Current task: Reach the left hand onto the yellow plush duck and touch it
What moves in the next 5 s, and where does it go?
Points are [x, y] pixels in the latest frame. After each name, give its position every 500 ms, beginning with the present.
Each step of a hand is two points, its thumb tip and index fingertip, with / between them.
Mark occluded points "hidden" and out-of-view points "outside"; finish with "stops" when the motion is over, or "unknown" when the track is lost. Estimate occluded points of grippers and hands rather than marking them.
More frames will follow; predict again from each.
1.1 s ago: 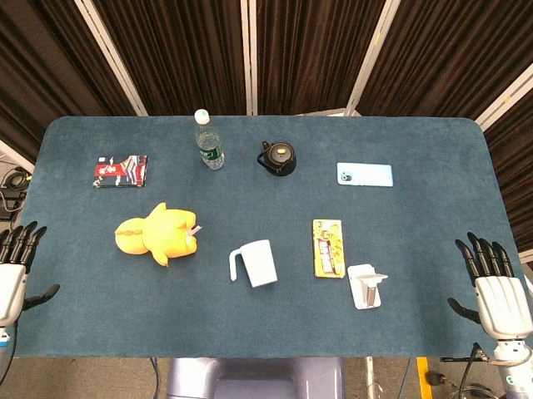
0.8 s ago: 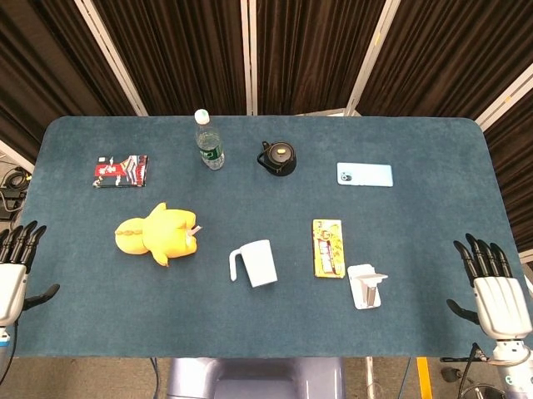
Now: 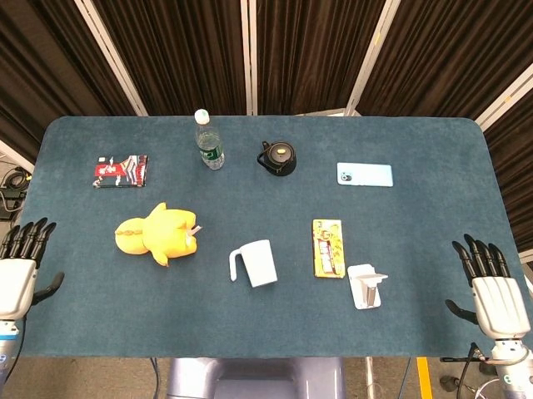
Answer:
left hand: [62, 273]/[56, 223] [86, 252]/[102, 214] [124, 242]/[143, 207] [139, 244]/[156, 210] [153, 246]/[171, 211] [169, 250]/[187, 215] [172, 251]/[190, 216] [166, 249]/[183, 214] [174, 252]/[191, 218] [162, 249]/[178, 214] [140, 244]/[155, 207]
right hand: [446, 301]/[453, 242] [446, 301]/[452, 241] [446, 300]/[455, 241] [445, 301]/[454, 241] [444, 301]/[451, 242] [442, 302]/[449, 242] [440, 303]/[447, 243] [438, 304]/[444, 244] [437, 305]/[443, 245] [435, 306]/[440, 247] [434, 307]/[437, 248]

